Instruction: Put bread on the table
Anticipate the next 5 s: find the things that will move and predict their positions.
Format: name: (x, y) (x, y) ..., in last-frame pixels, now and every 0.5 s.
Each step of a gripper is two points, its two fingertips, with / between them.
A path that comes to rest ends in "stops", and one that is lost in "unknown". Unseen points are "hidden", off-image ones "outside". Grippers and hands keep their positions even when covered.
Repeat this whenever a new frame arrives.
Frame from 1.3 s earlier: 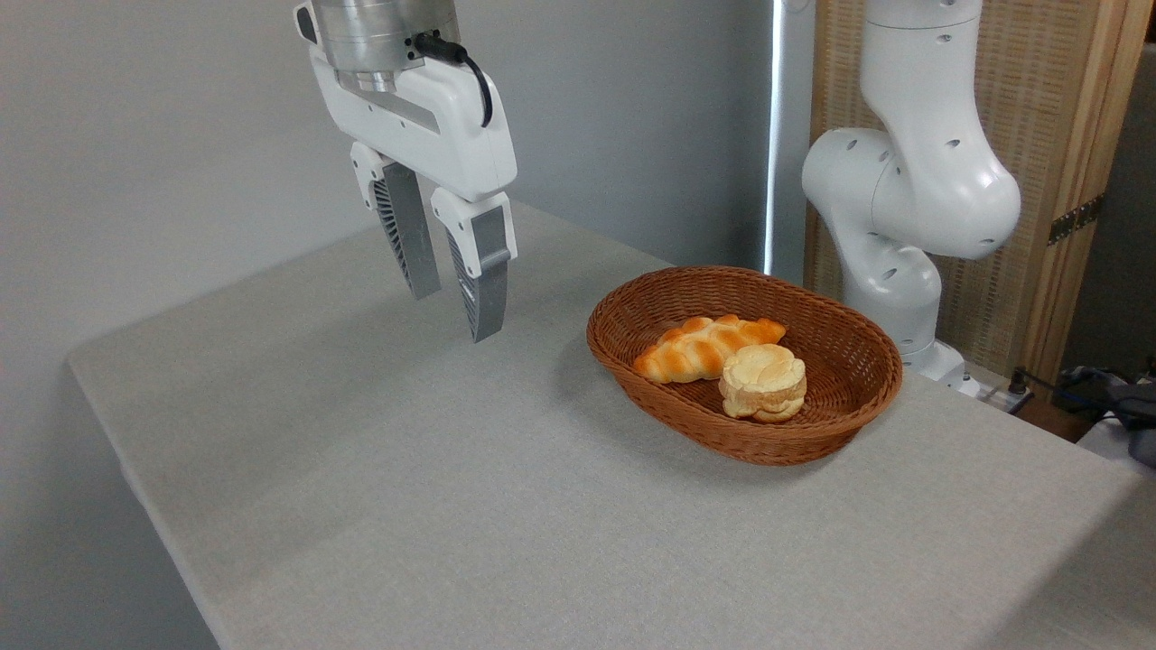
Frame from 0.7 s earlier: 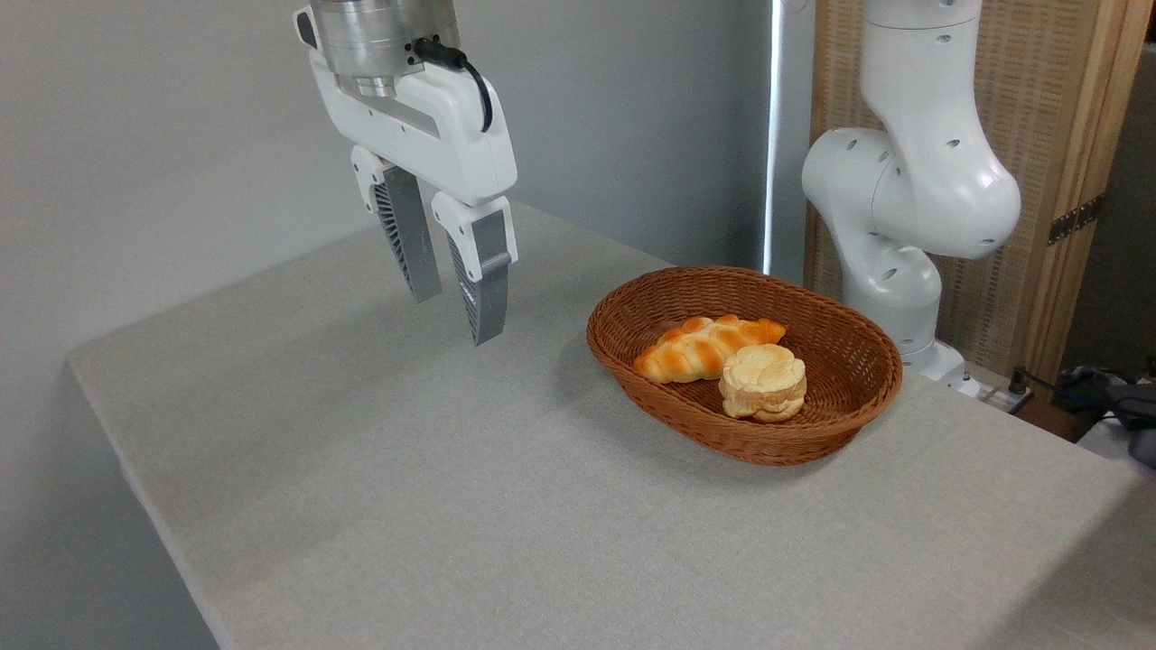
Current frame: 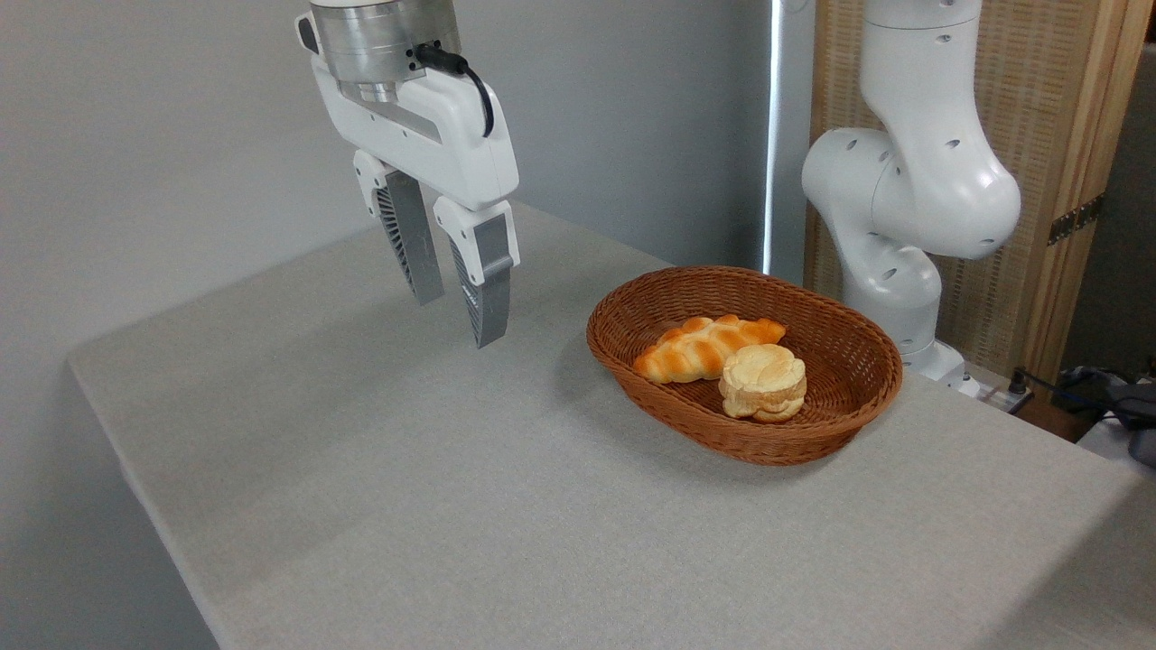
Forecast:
robot gripper: (430, 300)/(489, 343) (432, 302)/(492, 344) (436, 305)/(496, 347) (460, 295)/(522, 335) (526, 257)/(578, 296) (620, 282)/(657, 315) (650, 307)/(679, 334) (663, 328)/(686, 351) (677, 348)/(692, 367) (691, 341)/(704, 358) (688, 321)/(700, 337)

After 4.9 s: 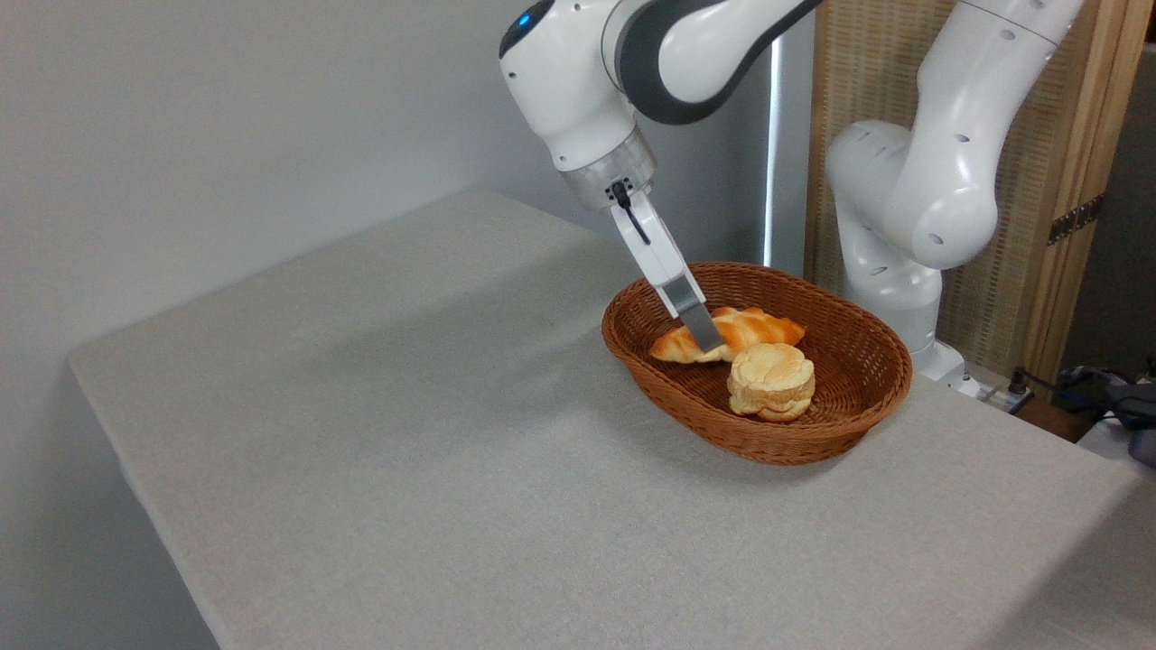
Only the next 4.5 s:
long golden braided bread: (726, 336) (685, 310) (550, 327) (455, 411) (442, 469) stops
robot gripper: (701, 330)/(713, 347) (660, 299)/(669, 314) (528, 312)/(541, 329) (424, 379)/(448, 400) (404, 387)/(444, 416) (408, 345)/(472, 381) (428, 310)/(498, 345) (420, 317)/(488, 353) (418, 315)/(494, 351) (412, 307)/(486, 341)

